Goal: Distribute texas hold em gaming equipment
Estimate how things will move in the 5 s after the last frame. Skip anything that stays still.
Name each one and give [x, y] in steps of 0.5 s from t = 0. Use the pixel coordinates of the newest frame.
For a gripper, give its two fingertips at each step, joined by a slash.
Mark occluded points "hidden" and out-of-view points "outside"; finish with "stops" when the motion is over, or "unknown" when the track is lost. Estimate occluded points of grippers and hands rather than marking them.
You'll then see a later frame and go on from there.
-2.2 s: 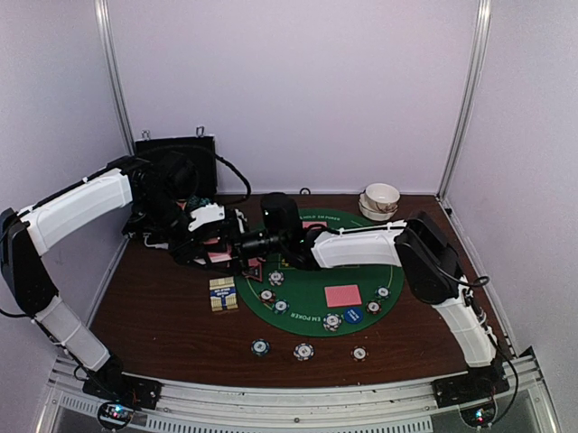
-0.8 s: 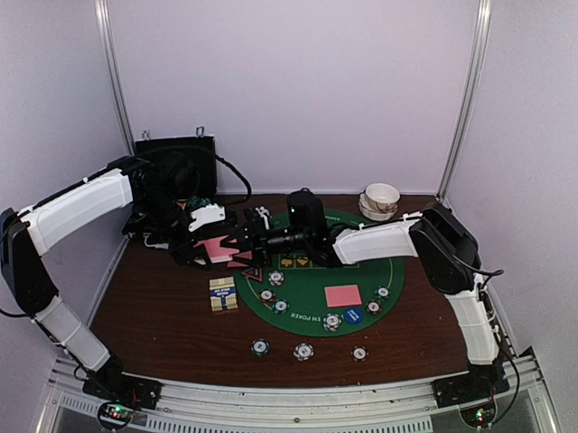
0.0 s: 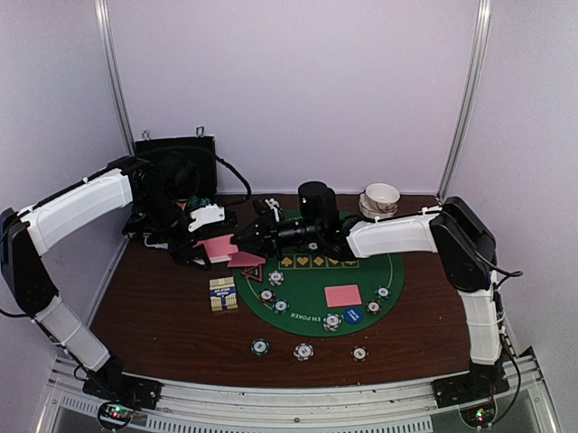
red-backed playing card: [219, 245] [219, 244] [238, 234] [297, 202] [304, 222] [311, 222] [312, 226] hidden hidden hidden [312, 226]
robot's right gripper: [232, 241]/[234, 245] [230, 247]/[231, 248] [255, 236]/[255, 236] [309, 203]/[309, 203] [313, 223]/[313, 223] [319, 220]/[321, 221] [316, 213]/[331, 221] [275, 222]/[290, 234] [237, 236]/[248, 255] [217, 236]/[227, 257] [204, 243]/[213, 262]

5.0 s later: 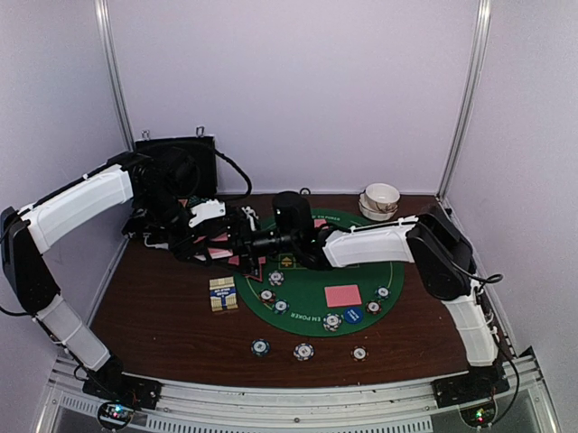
red-backed playing card: [213, 244] [216, 243] [218, 243] [219, 243] [220, 243] [220, 243] [220, 243] [219, 244] [217, 243] [218, 244] [234, 241]
robot's right gripper: [204, 243]/[213, 262] [210, 247]/[218, 262] [220, 245]/[225, 256] [225, 242]/[234, 256] [210, 242]/[219, 258] [219, 243]/[227, 255] [228, 241]/[235, 251] [228, 236]/[233, 244] [229, 239]/[231, 244] [222, 241]/[225, 247] [231, 248]/[231, 248]

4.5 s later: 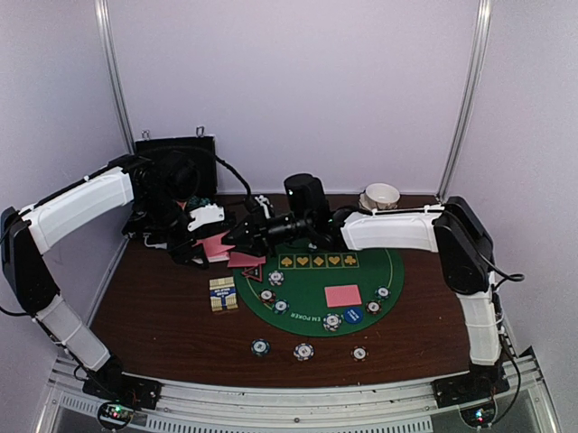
red-backed playing card: [218, 244] [235, 241] [272, 238] [318, 274] [344, 302] stops
robot's right gripper: [222, 242]/[225, 247] [234, 248]/[234, 248] [287, 239]/[287, 239] [341, 278]/[341, 278] [354, 291]/[364, 296] [335, 265]/[350, 267] [259, 244]/[276, 259] [218, 241]/[233, 261] [205, 247]/[220, 266] [203, 249]/[213, 264] [217, 247]/[226, 259]

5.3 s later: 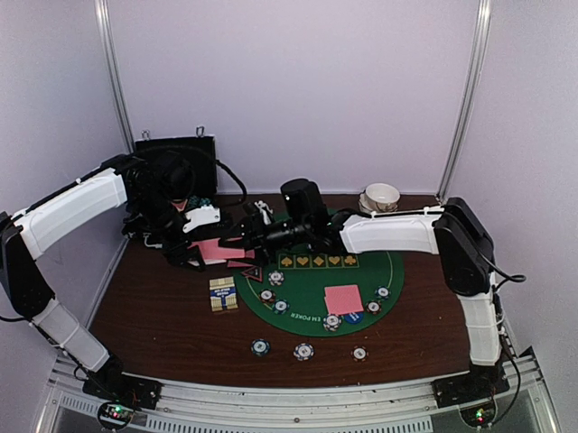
red-backed playing card: [225, 248] [244, 241] [263, 235] [278, 229] hidden hidden hidden hidden [293, 261] stops
robot's right gripper: [221, 243]/[230, 256] [233, 250]/[235, 253] [249, 245]/[249, 245] [285, 228]/[285, 228] [300, 246]/[300, 246] [292, 245]/[292, 245] [291, 265]/[297, 233] [295, 238]/[313, 209] [286, 245]/[312, 215] [248, 221]/[274, 231] [225, 247]/[244, 267]

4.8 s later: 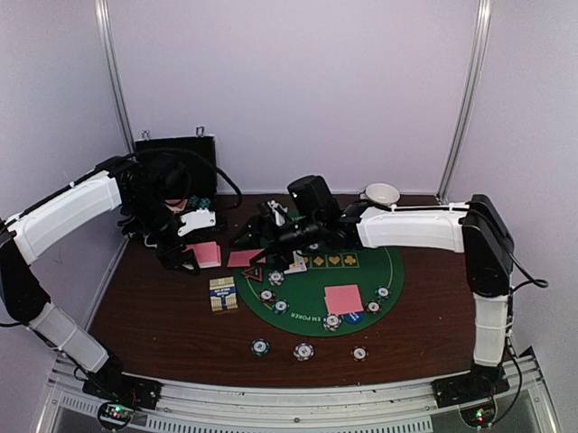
red-backed playing card: [202, 253] [203, 253] [205, 252] [208, 252] [210, 251] [210, 251] [210, 250] [209, 248] [213, 244] [266, 229] hidden
robot's right gripper: [230, 245]/[251, 263] [213, 250]/[230, 271] [195, 249]/[209, 271] [203, 251]/[216, 269] [217, 247]/[226, 260] [222, 240]/[227, 247] [218, 242]/[222, 250] [215, 243]/[219, 251] [220, 248]/[220, 248] [283, 230]/[283, 230] [322, 240]/[322, 240]

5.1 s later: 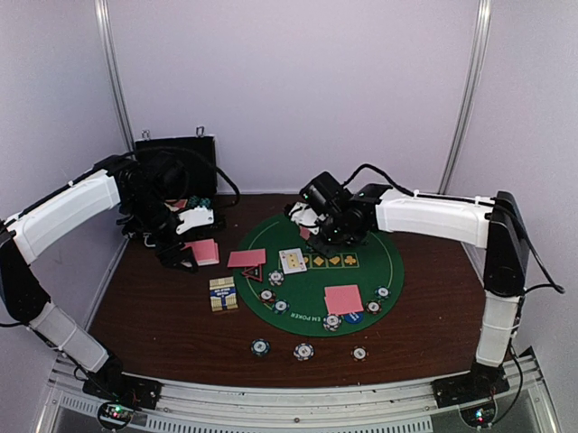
robot's right gripper: [320, 239]/[320, 239] [306, 260]/[306, 260] [313, 280]/[317, 250] [300, 224]/[330, 200] [254, 240]/[278, 254] [215, 250]/[231, 272] [199, 240]/[212, 263] [192, 250]/[204, 269] [204, 249]/[213, 264] [216, 246]/[223, 257] [222, 242]/[226, 249]

